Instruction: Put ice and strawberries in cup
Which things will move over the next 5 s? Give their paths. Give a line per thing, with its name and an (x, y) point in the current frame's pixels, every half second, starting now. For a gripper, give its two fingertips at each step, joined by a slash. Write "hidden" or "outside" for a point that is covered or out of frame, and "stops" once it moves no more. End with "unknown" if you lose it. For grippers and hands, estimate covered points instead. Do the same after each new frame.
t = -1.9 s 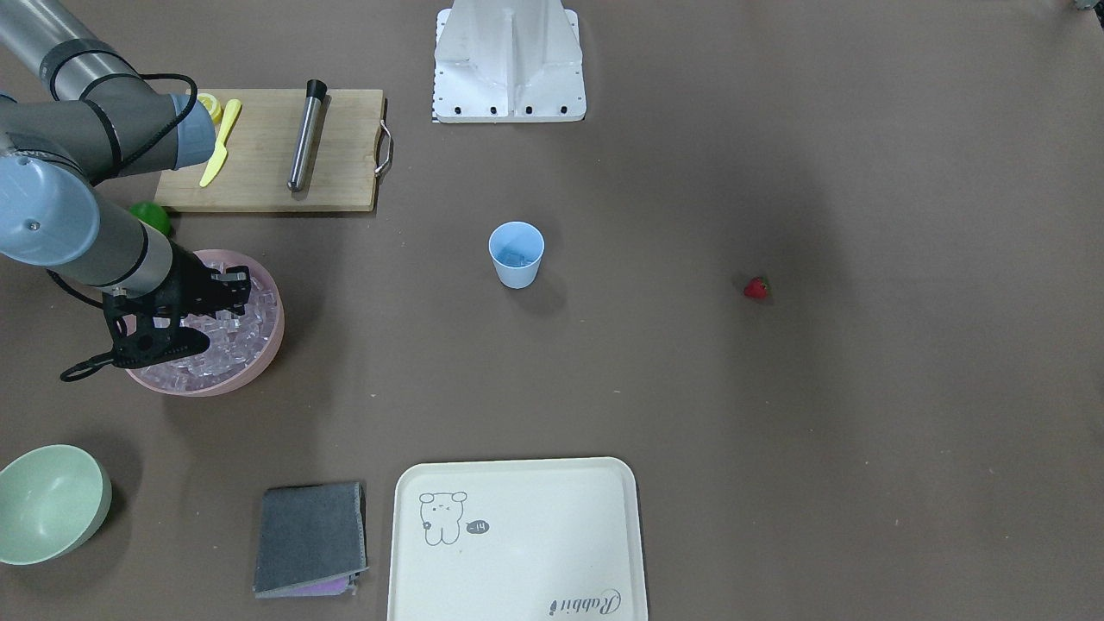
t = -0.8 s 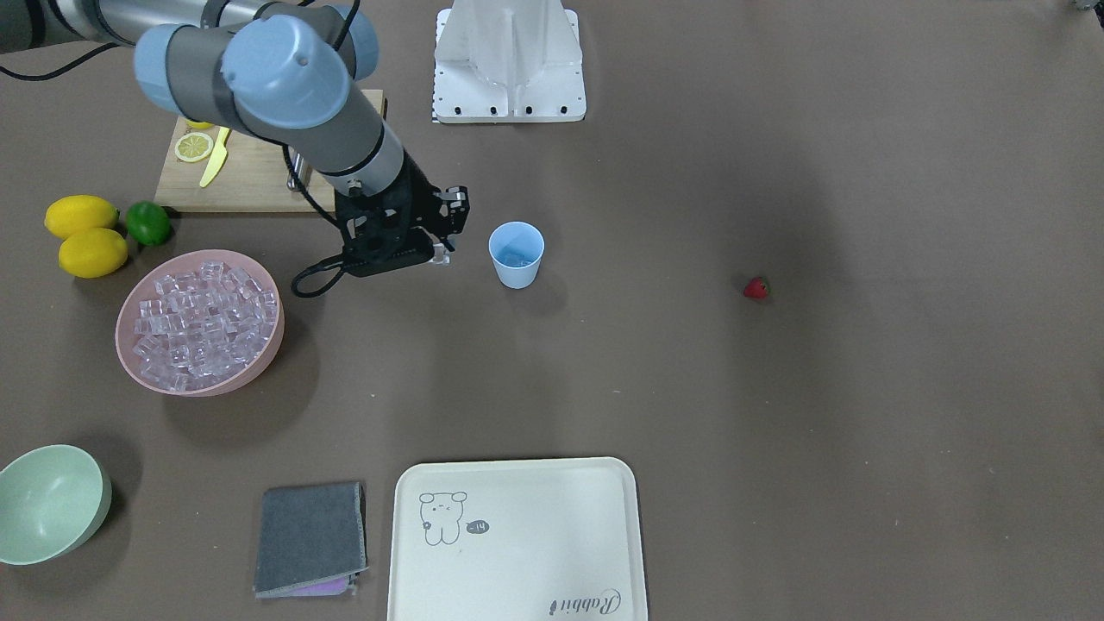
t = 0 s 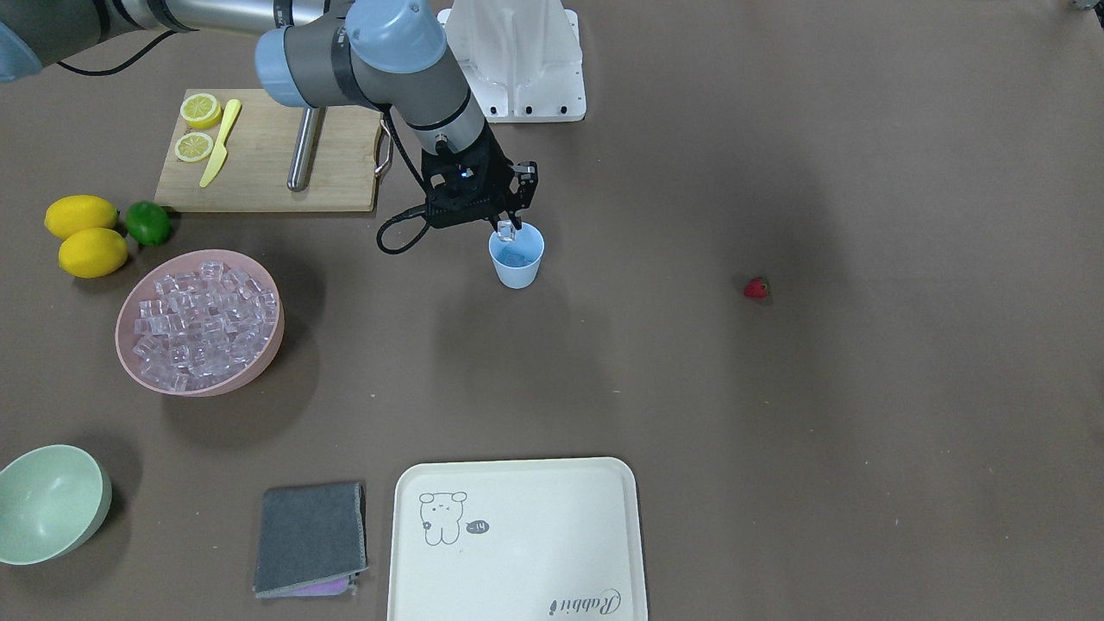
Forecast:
clear ice cube: (505, 229) (512, 252) stops
robot's left gripper: outside outside outside outside (1058, 342)/(988, 334) (954, 311)/(897, 296) (864, 294)/(807, 281) (814, 286)/(753, 279) (787, 294)/(729, 287) (786, 301)/(729, 294) (780, 307)/(733, 299)
robot's right gripper: (520, 228)/(505, 231) (524, 228)/(508, 231) (537, 224)/(484, 234) (504, 248)/(441, 257) (420, 295)/(355, 300) (368, 315)/(303, 325) (349, 327)/(283, 335) stops

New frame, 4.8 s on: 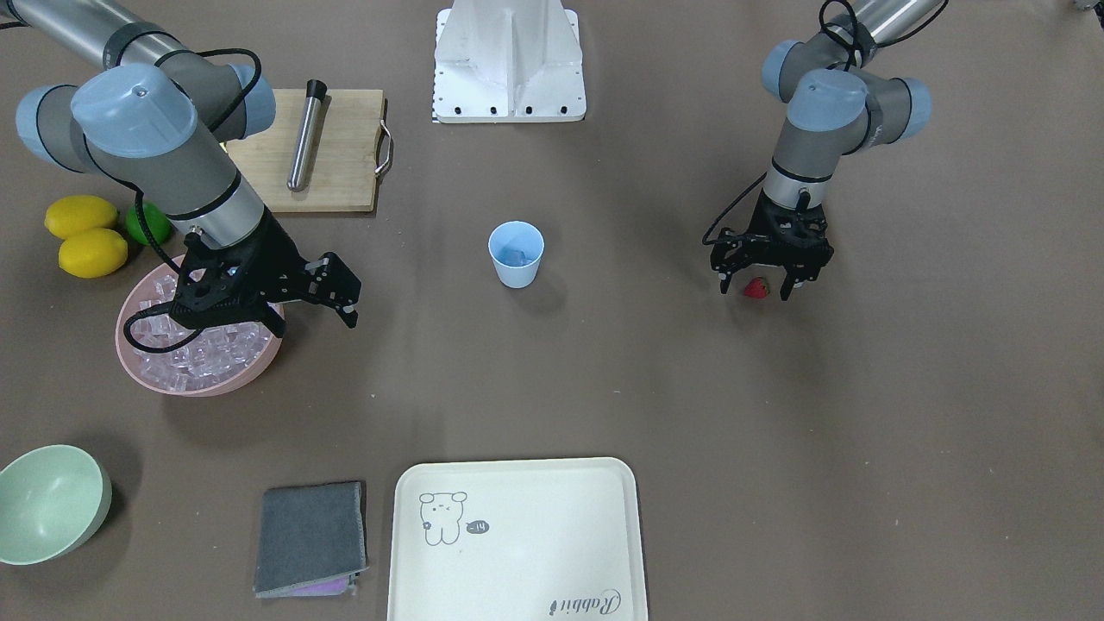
red strawberry: (756, 288) (756, 288) (756, 288) (756, 288) (736, 283) (716, 278) (684, 269) (617, 249) (550, 230) (518, 230) (515, 247)
robot's left gripper: (784, 305)/(731, 298) (772, 306)/(741, 300) (780, 304)/(741, 298) (776, 304)/(749, 299) (787, 296)/(766, 292) (769, 297)/(748, 293) (688, 283)/(667, 279) (595, 246)/(575, 243) (543, 230)/(522, 227) (533, 243)/(511, 241) (550, 245)/(505, 241)

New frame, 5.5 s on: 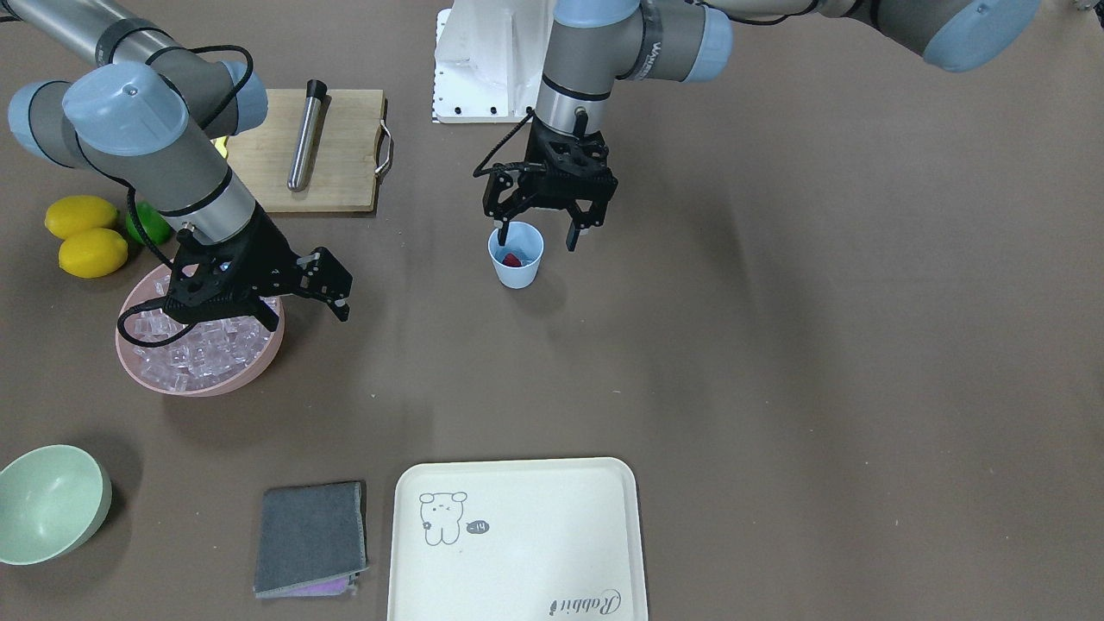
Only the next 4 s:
robot's left gripper: (605, 277)/(539, 272) (695, 330)/(627, 325) (769, 359)/(701, 350) (890, 357)/(819, 343) (1065, 320)/(991, 304) outside outside outside outside
robot's right gripper: (338, 320)/(273, 329) (234, 333)/(164, 346) (118, 329)/(47, 338) outside outside outside outside outside outside

